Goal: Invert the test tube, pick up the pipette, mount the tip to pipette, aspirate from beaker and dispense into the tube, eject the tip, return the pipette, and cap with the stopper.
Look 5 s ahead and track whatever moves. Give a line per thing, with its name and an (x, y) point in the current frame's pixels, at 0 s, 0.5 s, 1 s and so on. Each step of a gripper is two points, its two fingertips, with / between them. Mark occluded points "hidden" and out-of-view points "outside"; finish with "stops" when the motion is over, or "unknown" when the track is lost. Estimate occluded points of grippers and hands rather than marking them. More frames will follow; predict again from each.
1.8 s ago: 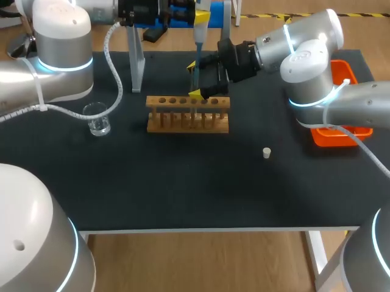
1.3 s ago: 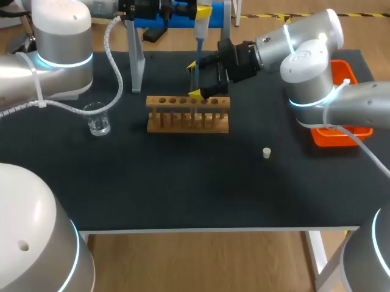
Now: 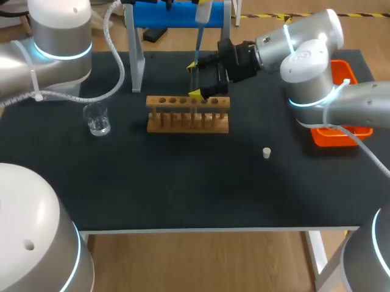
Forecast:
white and blue pipette: (204, 7) (188, 19) (172, 32) (186, 65) (191, 69) (196, 73) (199, 75) stops
clear pipette tip: (195, 71) (178, 80) (160, 89) (179, 117) (184, 123) (189, 129) (193, 132) stops
robot's left gripper: outside outside (181, 13)/(182, 21) (195, 48)/(196, 56) (210, 58)/(211, 66) stops
robot's right gripper: (188, 95)/(186, 72) (188, 95)/(186, 72) (188, 95)/(186, 72) (188, 95)/(186, 72) (188, 95)/(186, 72) (188, 95)/(186, 72) (190, 95)/(188, 71) (215, 91)/(212, 66) (241, 93)/(237, 62) (237, 101)/(234, 71) (216, 95)/(214, 68)

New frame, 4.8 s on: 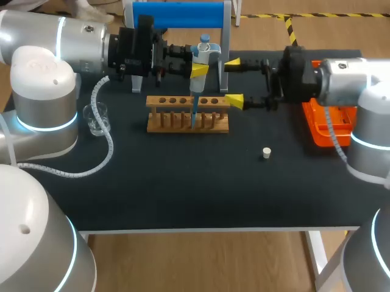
white and blue pipette: (199, 75) (199, 75) (199, 75) (199, 75) (199, 75) (199, 74) (220, 66) (237, 61) (253, 57) (268, 54) (313, 49)
clear pipette tip: (193, 132) (193, 132) (193, 132) (193, 132) (193, 132) (193, 131) (214, 124) (229, 119) (241, 115) (254, 111) (292, 103)
robot's left gripper: (208, 58)/(209, 66) (208, 58)/(209, 66) (208, 58)/(209, 66) (208, 58)/(209, 66) (208, 58)/(209, 66) (208, 57)/(208, 65) (208, 49)/(209, 75) stops
robot's right gripper: (222, 96)/(221, 69) (209, 91)/(208, 65) (198, 89)/(199, 62) (189, 85)/(192, 65) (186, 81)/(188, 64) (185, 76)/(186, 69) (206, 69)/(206, 62) (244, 63)/(242, 56) (251, 62)/(249, 55) (256, 59)/(254, 52) (309, 51)/(307, 44)

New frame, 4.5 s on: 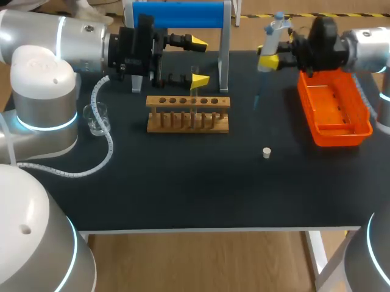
white and blue pipette: (268, 54) (313, 49) (357, 45) (368, 43) (369, 45) (370, 50) stops
clear pipette tip: (254, 111) (292, 103) (330, 96) (341, 91) (344, 92) (345, 96) stops
robot's left gripper: (208, 48)/(209, 77) (208, 48)/(209, 77) (208, 48)/(209, 77) (208, 48)/(209, 77) (208, 48)/(209, 77) (208, 48)/(209, 77) (208, 48)/(209, 77) (208, 48)/(209, 77) (208, 48)/(209, 77) (208, 48)/(209, 77) (235, 34)/(237, 64)
robot's right gripper: (256, 59)/(254, 52) (309, 51)/(307, 44) (347, 47)/(343, 40) (358, 43)/(355, 36) (362, 47)/(358, 41) (362, 52)/(358, 46) (361, 55)/(357, 49) stops

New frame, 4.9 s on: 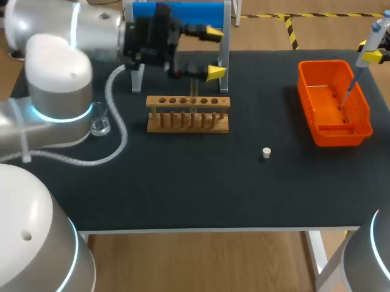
robot's left gripper: (223, 39)/(225, 69) (280, 14)/(288, 41) (330, 7)/(342, 31) (347, 15)/(353, 27) (349, 22)/(349, 22) (364, 17)/(364, 17) (383, 13)/(383, 13) (383, 13)/(383, 13) (389, 12)/(389, 12) outside (386, 14)/(386, 14)

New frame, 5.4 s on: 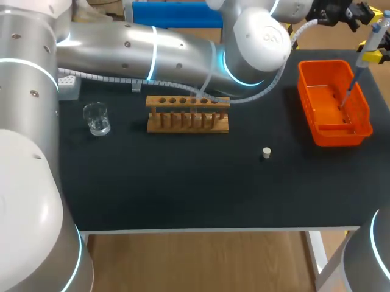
clear pipette tip: (345, 99) (345, 99) (345, 99) (345, 99) (345, 99) (347, 100) (347, 101) (337, 108) hidden hidden hidden
robot's left gripper: (382, 14)/(382, 14) (379, 16)/(379, 16) (377, 16)/(377, 16) (381, 12)/(381, 12) (381, 18)/(381, 18) (379, 22)/(379, 22) (379, 24)/(379, 24) (379, 27)/(379, 27) (378, 29)/(378, 29) (377, 13)/(382, 20) outside/(378, 16)

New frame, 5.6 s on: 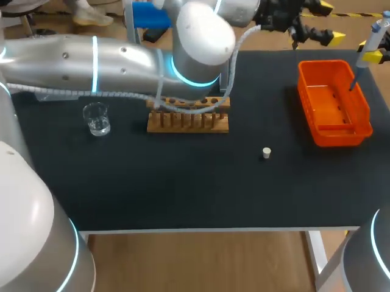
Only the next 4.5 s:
robot's left gripper: (334, 10)/(344, 35) (319, 31)/(332, 55) (320, 29)/(332, 54) (302, 23)/(311, 48) (267, 31)/(278, 56) (236, 51)/(252, 74) (226, 59)/(241, 82) (220, 58)/(233, 82) (216, 55)/(227, 79) (216, 55)/(228, 79)

